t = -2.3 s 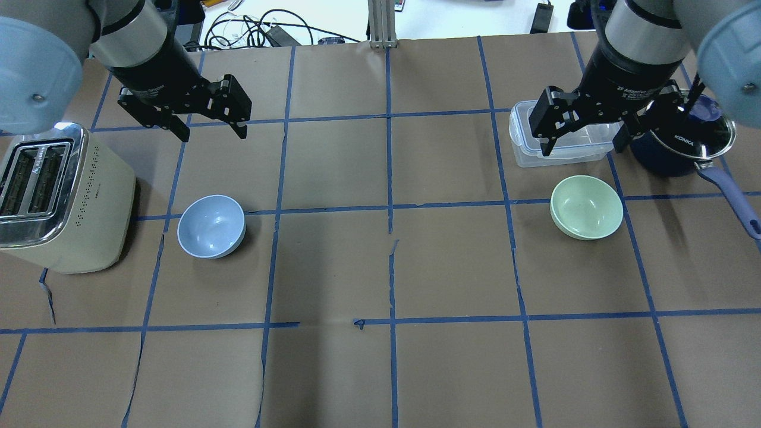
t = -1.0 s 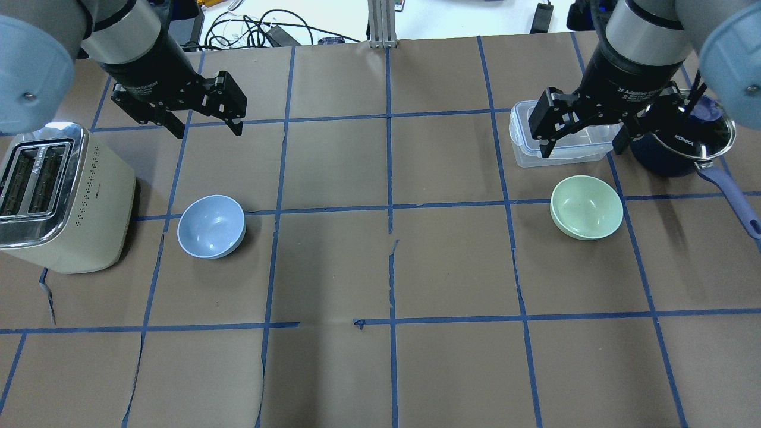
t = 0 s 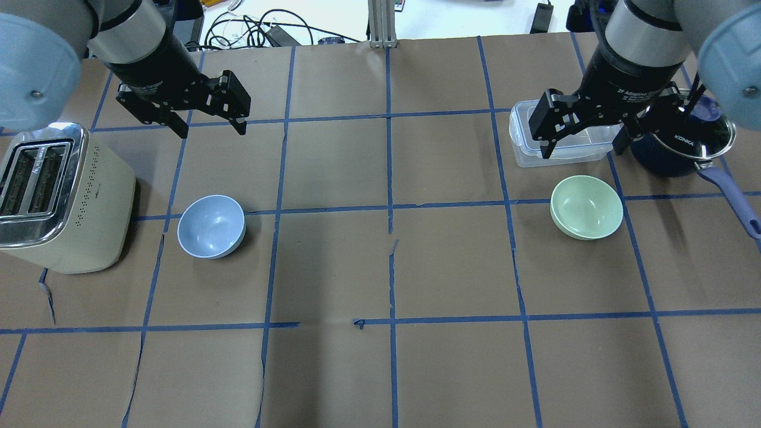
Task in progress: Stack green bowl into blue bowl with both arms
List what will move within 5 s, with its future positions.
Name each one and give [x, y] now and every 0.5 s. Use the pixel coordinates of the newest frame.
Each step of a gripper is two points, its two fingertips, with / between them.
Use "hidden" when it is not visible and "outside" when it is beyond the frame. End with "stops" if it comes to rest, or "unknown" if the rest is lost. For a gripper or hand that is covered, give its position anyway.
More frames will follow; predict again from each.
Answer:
blue bowl: [212, 227] [212, 227] [212, 227] [212, 227] [212, 227] [212, 227] [212, 227] [212, 227] [214, 226] [218, 228] [242, 210]
robot's left gripper: [185, 136]/[240, 133] [186, 137]/[241, 134] [186, 138]/[241, 134] [184, 140]/[239, 137] [167, 170]/[215, 169] [140, 202]/[182, 202] [152, 215]/[191, 214] [164, 222]/[200, 221] [178, 237]/[201, 236] [192, 235]/[194, 235] [203, 215]/[206, 215]
robot's right gripper: [546, 153]/[612, 150] [545, 153]/[612, 150] [546, 152]/[612, 150] [566, 147]/[632, 148] [604, 142]/[669, 149] [622, 145]/[680, 151] [606, 167]/[656, 170] [601, 194]/[647, 196] [601, 207]/[645, 209] [592, 208]/[634, 210] [590, 210]/[622, 212]

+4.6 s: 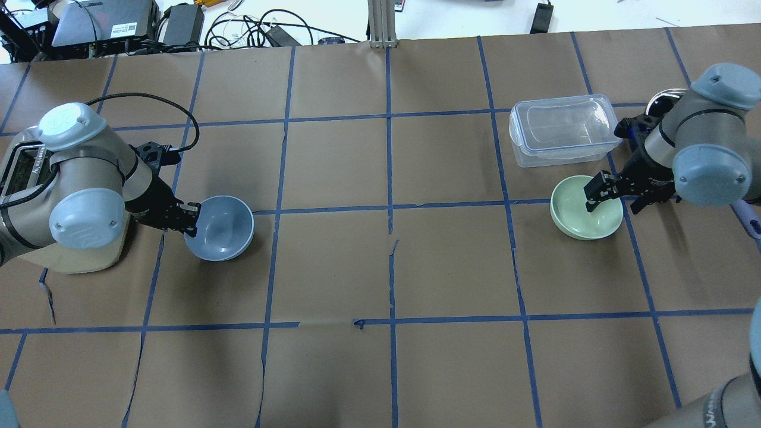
blue bowl: [219, 228] [250, 205] [338, 202] [381, 216] [399, 222] stops
green bowl: [586, 207] [584, 207] [584, 202] [592, 189] [581, 177] [553, 165] [525, 154] [470, 164] [416, 186] [391, 199] [393, 213]
robot's left gripper: [193, 234]/[195, 234] [216, 212]/[219, 212] [308, 217]/[310, 216] [368, 236]/[371, 235] [369, 238]/[372, 237] [348, 228]/[365, 223] [294, 193]/[331, 187] [208, 179]/[251, 178] [148, 177]/[195, 178] [176, 136]/[224, 137] [185, 136]/[233, 138]
robot's right gripper: [590, 208]/[632, 210] [593, 211]/[616, 213] [609, 208]/[611, 208] [617, 195]/[620, 195] [629, 178]/[632, 178] [617, 168]/[620, 169] [568, 158]/[571, 159] [505, 173]/[508, 173] [451, 195]/[454, 195] [423, 207]/[426, 207] [423, 216]/[427, 216]

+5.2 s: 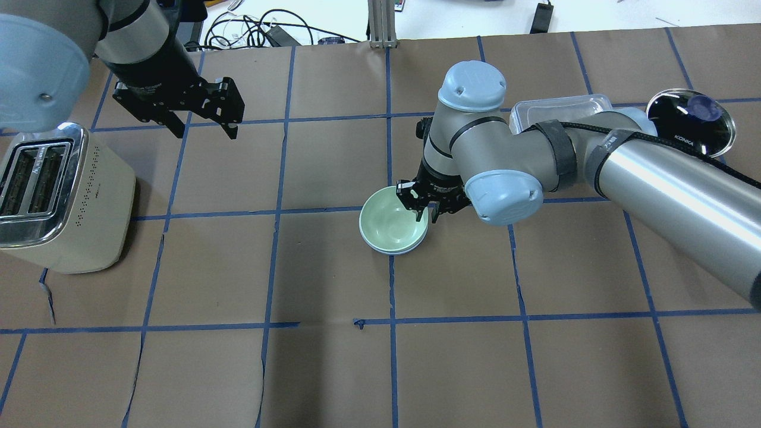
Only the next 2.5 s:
robot's right gripper: [421, 217]/[430, 218] [416, 179]/[458, 183] [483, 134]/[535, 136] [534, 137]/[595, 139] [546, 145]/[611, 146] [554, 137]/[623, 138]

